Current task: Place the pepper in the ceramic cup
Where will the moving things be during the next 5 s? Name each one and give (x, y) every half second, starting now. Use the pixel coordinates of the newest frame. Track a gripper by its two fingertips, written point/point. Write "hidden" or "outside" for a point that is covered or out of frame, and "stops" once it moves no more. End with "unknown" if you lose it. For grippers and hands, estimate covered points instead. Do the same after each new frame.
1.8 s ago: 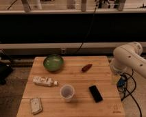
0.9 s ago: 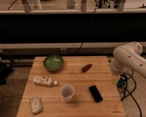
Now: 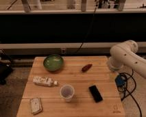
robot's right gripper: (110, 82)/(106, 66) (106, 78)/(102, 63) (103, 77)/(98, 62) (100, 75)/(94, 62) (97, 74)/(92, 61) (95, 74)/(89, 61) (93, 73)/(87, 62) (92, 73)/(85, 63) (91, 74)/(84, 64) (91, 75)/(83, 65) (90, 75)/(83, 66)

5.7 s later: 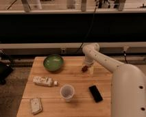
red pepper: (87, 68) (87, 68) (87, 68) (87, 69) (87, 69) (87, 67) (87, 67) (86, 69) (84, 70) (82, 72) (79, 75)
robot's right gripper: (90, 75)/(82, 66) (90, 76)/(82, 66) (89, 75)/(82, 68) (87, 74)/(83, 69) (85, 71)/(84, 70) (84, 70)/(84, 70) (84, 70)/(83, 70) (83, 71)/(83, 71) (82, 73)/(81, 72) (80, 75)/(79, 74) (77, 78)/(76, 78)

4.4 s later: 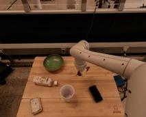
red pepper: (83, 71) (80, 74) (76, 79) (74, 82) (76, 80) (74, 80) (71, 82) (67, 88) (65, 92) (62, 96) (62, 96)
robot's right gripper: (80, 75)/(80, 74) (77, 78)/(77, 77) (74, 83)/(73, 82) (72, 86)/(71, 86) (74, 84)/(73, 84) (73, 83)/(72, 83) (69, 88)/(68, 88) (65, 94)/(64, 94) (61, 100)/(60, 99) (60, 103)/(59, 102) (61, 103)/(59, 102)

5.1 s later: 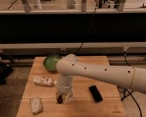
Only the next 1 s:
robot's right gripper: (62, 104)/(59, 102) (68, 104)/(55, 96) (71, 104)/(55, 93)

